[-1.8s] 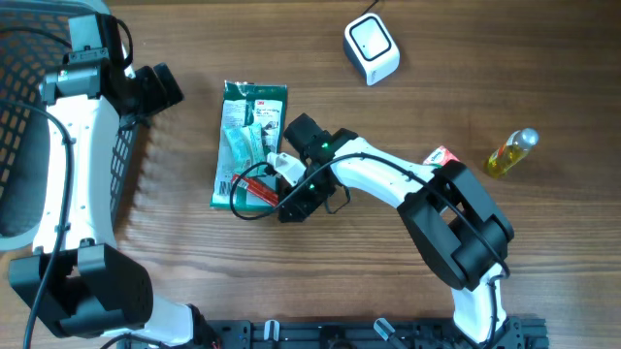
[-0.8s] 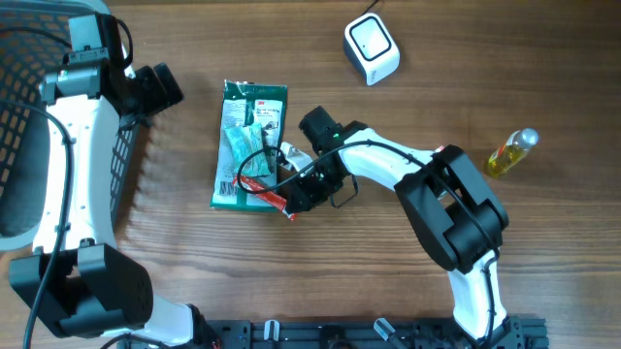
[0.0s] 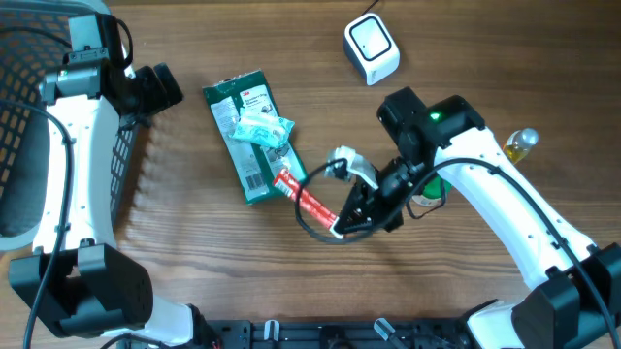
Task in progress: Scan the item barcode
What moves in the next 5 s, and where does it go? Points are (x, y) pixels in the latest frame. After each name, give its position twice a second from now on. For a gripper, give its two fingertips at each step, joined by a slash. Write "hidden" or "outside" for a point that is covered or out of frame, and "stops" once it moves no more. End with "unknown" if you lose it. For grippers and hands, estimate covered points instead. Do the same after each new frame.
red stick sachet: (309, 203) (302, 194) (326, 146) hidden hidden hidden hidden hidden hidden hidden (462, 154)
robot's right gripper: (338, 230)/(338, 230) (336, 232)/(336, 232) (339, 183)/(340, 183) (368, 113)/(369, 113) (383, 67)/(383, 67) (388, 35)/(389, 35) (385, 62)/(385, 61) (387, 72)/(388, 72) (388, 77)/(388, 77) (439, 129)/(439, 129) (446, 165)/(468, 162)

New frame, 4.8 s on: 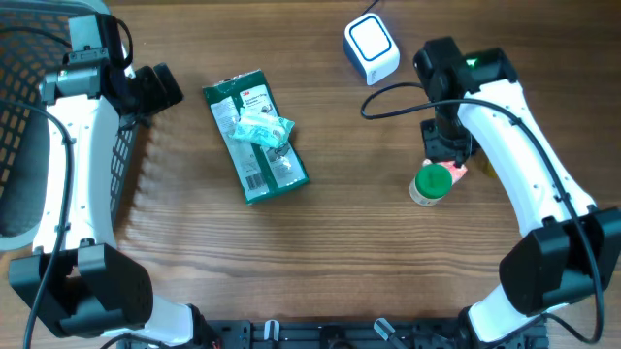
robot's right gripper: (456, 157)/(457, 157) (397, 141)/(420, 141) (287, 135)/(331, 130) (286, 145)/(329, 140) (254, 175)/(290, 171) (237, 199)/(267, 191) (282, 159)/(321, 149) (277, 151)/(322, 134) (277, 150)/(322, 134) (269, 141)/(315, 126) (240, 133)/(281, 115)

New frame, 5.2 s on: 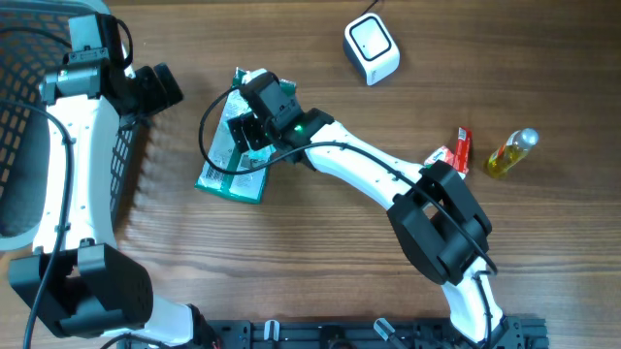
small teal wipes packet: (253, 134) (249, 131) (244, 129) (287, 93) (308, 144) (319, 175) stops
robot's left gripper: (130, 117)/(175, 93) (130, 117)/(175, 93) (130, 117)/(175, 93) (130, 117)/(175, 93) (130, 117)/(175, 93) (130, 117)/(175, 93) (130, 116)/(175, 92) (186, 103)/(200, 93) (300, 143)/(300, 143) (312, 173)/(314, 173) (311, 175)/(313, 175)
robot's right gripper: (234, 127)/(274, 109) (256, 121)/(284, 110) (258, 141)/(264, 138) (303, 108)/(305, 108) (327, 169)/(329, 169) (295, 188)/(325, 196) (303, 175)/(336, 181) (323, 157)/(355, 163) (338, 156)/(338, 156) stops

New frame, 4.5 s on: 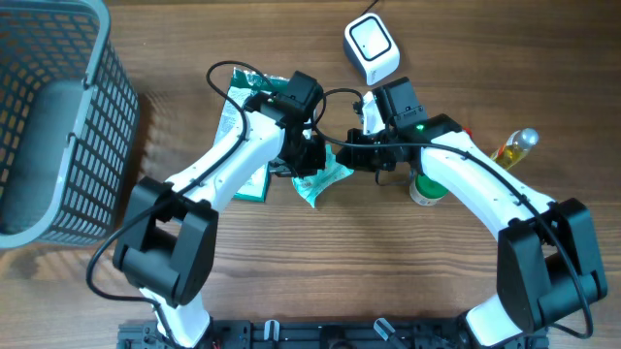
robot's left gripper: (312, 173)/(314, 173) (311, 175)/(313, 175) (314, 180)/(314, 180) (316, 182)/(316, 182) (316, 182)/(316, 182) (304, 155)/(304, 155) (290, 173)/(290, 173) (290, 175)/(290, 175) (291, 173)/(291, 173) (294, 172)/(294, 172) (296, 182)/(296, 182)
robot's right gripper: (338, 158)/(340, 159) (339, 158)/(341, 159) (339, 158)/(339, 158) (340, 172)/(340, 172) (339, 174)/(339, 174) (339, 173)/(339, 174) (339, 173)/(339, 174) (338, 173)/(339, 173) (339, 168)/(341, 169) (335, 165)/(336, 165) (323, 178)/(323, 178)

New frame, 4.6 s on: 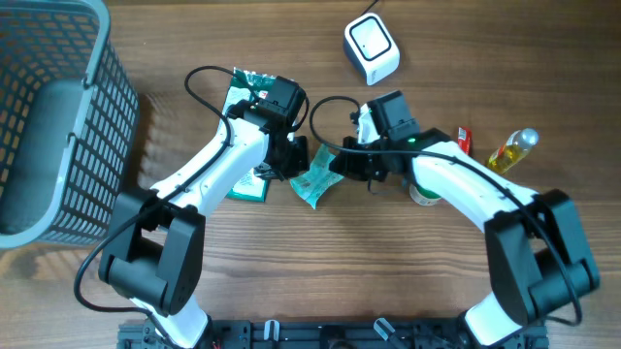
small teal wipes packet: (317, 176) (315, 178) (313, 179) (313, 179) (314, 179) (312, 179) (313, 179) (318, 177) (327, 174) stops
robot's left gripper: (295, 172)/(295, 172) (296, 182)/(296, 182) (279, 170)/(279, 170) (297, 181)/(297, 181) (299, 193)/(299, 193) (270, 186)/(270, 186) (290, 194)/(290, 194) (292, 193)/(292, 193) (288, 189)/(288, 189) (305, 191)/(305, 191) (289, 185)/(289, 185)
robot's right gripper: (329, 168)/(330, 168) (322, 178)/(322, 178) (321, 178)/(322, 178) (321, 178)/(321, 178) (321, 178)/(321, 178) (320, 178)/(320, 178) (320, 178)/(320, 178) (321, 177)/(321, 177) (336, 160)/(337, 160) (337, 158)/(338, 158) (335, 150)/(343, 153)

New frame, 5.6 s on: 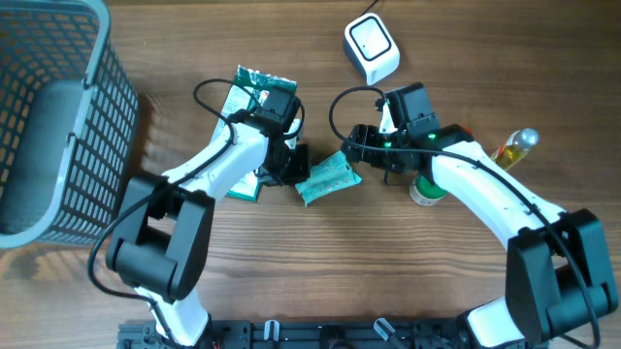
robot's left gripper: (302, 180)/(302, 180) (299, 186)/(299, 186) (299, 186)/(299, 186) (299, 186)/(299, 186) (299, 186)/(299, 186) (299, 186)/(299, 186) (299, 186)/(299, 186) (299, 186)/(299, 186) (299, 186)/(299, 186) (299, 186)/(299, 186) (230, 130)/(236, 127)
robot's right gripper: (343, 148)/(370, 155) (343, 149)/(371, 157) (346, 148)/(375, 156) (346, 148)/(377, 156) (343, 155)/(373, 164) (342, 154)/(373, 163) (341, 153)/(373, 162) (339, 150)/(375, 160) (328, 160)/(341, 166) (328, 170)/(333, 172) (328, 170)/(332, 172)

